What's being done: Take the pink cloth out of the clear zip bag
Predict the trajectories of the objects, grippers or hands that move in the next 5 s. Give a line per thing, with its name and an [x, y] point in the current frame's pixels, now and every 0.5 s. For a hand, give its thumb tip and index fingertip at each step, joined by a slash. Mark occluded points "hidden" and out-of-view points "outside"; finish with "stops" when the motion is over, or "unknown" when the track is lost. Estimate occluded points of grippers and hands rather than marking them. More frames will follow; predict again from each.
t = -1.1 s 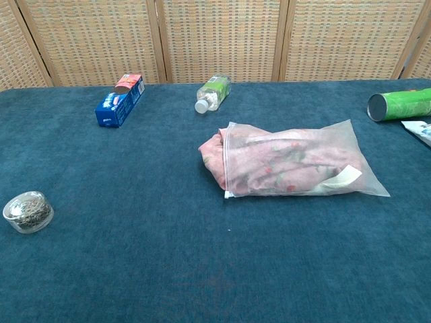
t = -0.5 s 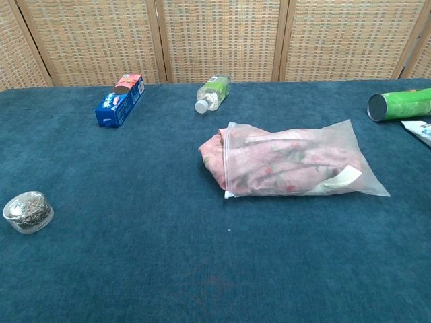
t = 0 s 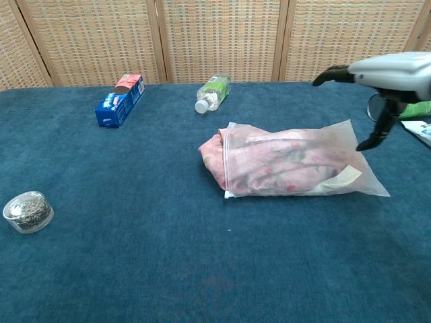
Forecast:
pink floral cloth: [277, 161] [277, 162] [275, 164] [269, 151] [226, 118] [206, 109] [205, 108] [208, 108] [211, 108] [212, 123] [220, 119]
clear zip bag: [301, 161] [301, 162] [299, 165] [290, 153] [246, 120] [225, 112] [224, 111] [227, 111] [227, 111] [223, 131] [228, 131]
white ribbon with tag: [330, 182] [330, 183] [327, 182] [300, 165] [256, 134] [237, 127] [236, 126] [238, 125] [237, 126] [233, 155] [237, 160]
left robot hand: outside outside outside outside [63, 97]/[84, 46] [108, 100]/[128, 55] [135, 106]/[156, 68] [144, 101]/[166, 70] [149, 96]/[168, 69] [154, 97]/[173, 72] [166, 87]/[187, 62]
right robot hand: [358, 149]/[314, 84] [296, 174]/[263, 121] [288, 181]/[258, 140] [270, 149]/[262, 131] [231, 116]/[227, 93] [213, 108]/[210, 84] [212, 107]/[210, 84] [214, 106]/[211, 83] [214, 106]/[211, 82] [257, 132]/[231, 74] [325, 134]/[273, 63]

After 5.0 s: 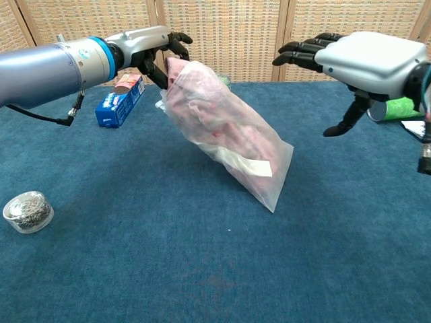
pink floral cloth: [220, 119] [225, 114] [225, 113] [221, 113] [223, 109] [215, 98] [203, 79] [121, 74] [82, 89] [92, 117] [96, 122]
clear zip bag: [228, 131] [232, 128] [232, 127] [228, 128] [232, 124] [235, 117] [249, 110] [324, 113] [343, 112] [332, 128] [329, 131]
white ribbon with tag: [237, 160] [239, 158] [239, 158] [235, 158] [238, 156] [235, 141] [233, 108] [135, 156] [80, 174] [73, 177] [73, 177]
left robot hand: [166, 87]/[187, 62] [177, 76]/[196, 52] [178, 76]/[197, 52] [174, 80]/[194, 55] [174, 78]/[191, 53] [164, 67]/[178, 41] [144, 48]/[154, 19] outside outside outside outside
right robot hand: [325, 134]/[273, 63] [346, 170]/[270, 141] [316, 190]/[251, 183] [273, 184]/[238, 183] [267, 185]/[255, 183] [276, 177]/[268, 175] [307, 157]/[299, 158] [376, 125]/[367, 126] [395, 113]/[386, 111] [402, 71]/[406, 56] outside

